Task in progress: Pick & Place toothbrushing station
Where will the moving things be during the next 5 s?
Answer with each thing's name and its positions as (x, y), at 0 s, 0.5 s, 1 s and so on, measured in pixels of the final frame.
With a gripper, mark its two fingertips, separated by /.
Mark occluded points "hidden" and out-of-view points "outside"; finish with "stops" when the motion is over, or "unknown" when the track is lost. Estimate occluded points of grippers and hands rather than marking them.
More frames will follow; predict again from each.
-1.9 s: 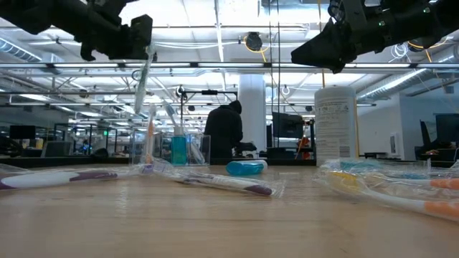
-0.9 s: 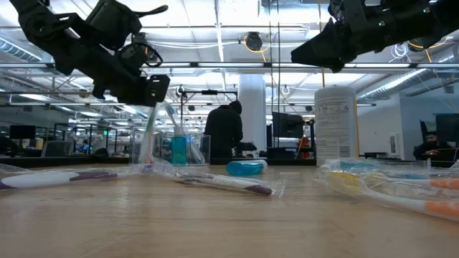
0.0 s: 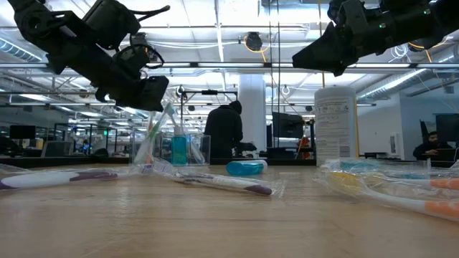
robot's left gripper: (155, 107)/(164, 107) (153, 77)/(162, 75) (157, 69)/(165, 67) (158, 55)/(165, 53) (158, 39)/(165, 35) (158, 41)/(164, 37) (158, 41)/(164, 37) (158, 41)/(164, 37) (158, 41)/(165, 37) (159, 37)/(165, 32) (160, 31)/(167, 27)
robot's right gripper: (293, 59)/(294, 63) (294, 59)/(293, 62) (293, 56)/(292, 58) (290, 44)/(290, 47) (290, 44)/(290, 47) (290, 44)/(290, 47) (290, 44)/(290, 47) (290, 44)/(290, 47) (290, 45)/(290, 47) (291, 48)/(291, 51) (294, 61)/(294, 65)

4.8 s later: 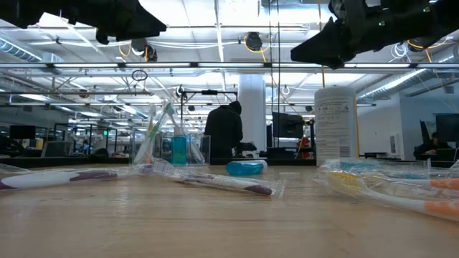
small blue mouthwash bottle: (247, 168) (247, 168) (247, 168) (247, 168) (247, 168) (247, 168) (247, 168) (247, 168) (248, 168) (252, 168) (256, 168)
robot's left gripper: (160, 30)/(166, 26) (165, 33)/(171, 29) (181, 33)/(182, 27) (178, 38)/(173, 28) (178, 43)/(173, 33) (178, 48)/(174, 38) (178, 50)/(175, 41) (180, 42)/(177, 32) (179, 46)/(176, 38) stops
robot's right gripper: (292, 53)/(292, 57) (297, 71)/(298, 75) (299, 85)/(300, 88) (270, 107)/(270, 109) (247, 121)/(248, 122) (261, 124)/(265, 125) (263, 130)/(262, 129) (253, 152)/(252, 151) (255, 164)/(251, 164) (266, 171)/(259, 174) (269, 176)/(261, 176)

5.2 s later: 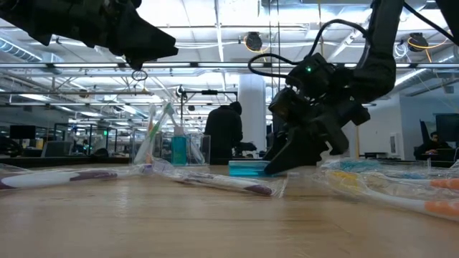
small blue mouthwash bottle: (257, 168) (253, 166) (248, 160) (241, 149) (236, 138) (232, 141) (227, 136) (221, 122) (221, 120) (219, 117) (219, 115)
robot's left gripper: (178, 49)/(175, 41) (178, 51)/(176, 39) (178, 52)/(176, 40) (181, 55)/(179, 45) (223, 79)/(223, 73) (243, 115)/(245, 112) (238, 116)/(240, 113) (232, 121)/(234, 117) (225, 125)/(225, 123) (217, 130)/(217, 127) (207, 136)/(207, 135)
robot's right gripper: (267, 177)/(259, 176) (264, 179)/(258, 176) (253, 167)/(249, 165) (245, 154)/(243, 152) (244, 152)/(241, 150) (234, 142)/(231, 139) (234, 147)/(231, 143) (228, 134)/(226, 130) stops

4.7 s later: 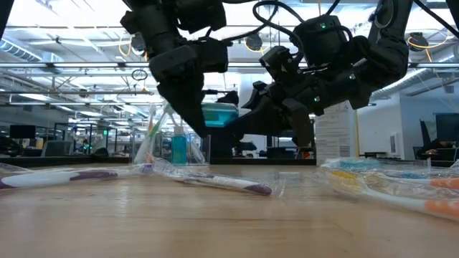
small blue mouthwash bottle: (219, 115) (220, 115) (221, 115) (222, 115) (214, 51) (209, 18) (217, 17) (227, 17) (229, 17) (229, 21) (229, 25)
robot's left gripper: (206, 136)/(205, 135) (215, 132)/(215, 130) (213, 132)/(212, 131) (216, 130)/(216, 129) (213, 72)/(214, 69) (207, 19)/(207, 15) (224, 37)/(223, 32) (239, 27)/(240, 21) (239, 30)/(240, 24) (239, 37)/(240, 30) (239, 42)/(240, 34)
robot's right gripper: (226, 131)/(225, 127) (227, 133)/(226, 129) (227, 133)/(225, 128) (228, 131)/(226, 126) (247, 91)/(247, 89) (255, 68)/(254, 70) (244, 11)/(243, 22) (228, 12)/(228, 25) (222, 13)/(222, 26) (221, 18)/(222, 26) (221, 23)/(221, 30)

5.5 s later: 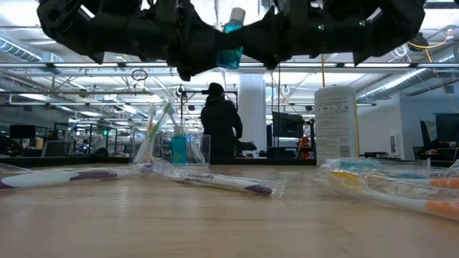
small blue mouthwash bottle: (232, 39) (254, 64) (258, 72) (258, 74) (258, 74) (257, 72) (255, 69) (253, 68) (246, 76) (239, 84) (223, 97)
robot's left gripper: (235, 57)/(237, 43) (230, 56)/(231, 42) (236, 42)/(238, 30) (244, 26)/(246, 10) (261, 43)/(265, 32) (257, 51)/(262, 42) (257, 51)/(261, 42) (258, 49)/(260, 44) (255, 53)/(257, 49) (253, 57)/(254, 54) (233, 80)/(236, 78)
robot's right gripper: (226, 40)/(227, 45) (250, 70)/(249, 73) (252, 79)/(251, 82) (252, 79)/(251, 82) (252, 80)/(251, 82) (251, 78)/(251, 81) (249, 72)/(248, 75) (248, 70)/(248, 73) (248, 71)/(248, 74) (248, 71)/(248, 75) (253, 83)/(253, 86)

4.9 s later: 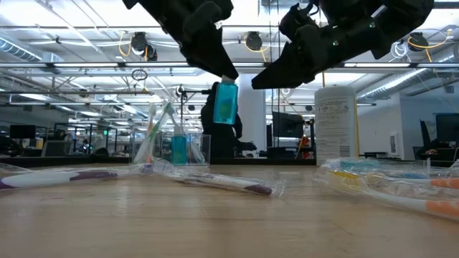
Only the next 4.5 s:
small blue mouthwash bottle: (226, 97) (212, 99) (178, 80) (171, 106) (163, 121) (159, 129) (159, 138) (161, 144) stops
robot's left gripper: (235, 79)/(237, 77) (218, 82)/(222, 81) (182, 65)/(187, 65) (173, 92)/(178, 91) (162, 108)/(168, 108) (161, 112)/(167, 112) (161, 130)/(168, 130) (162, 130)/(169, 131) stops

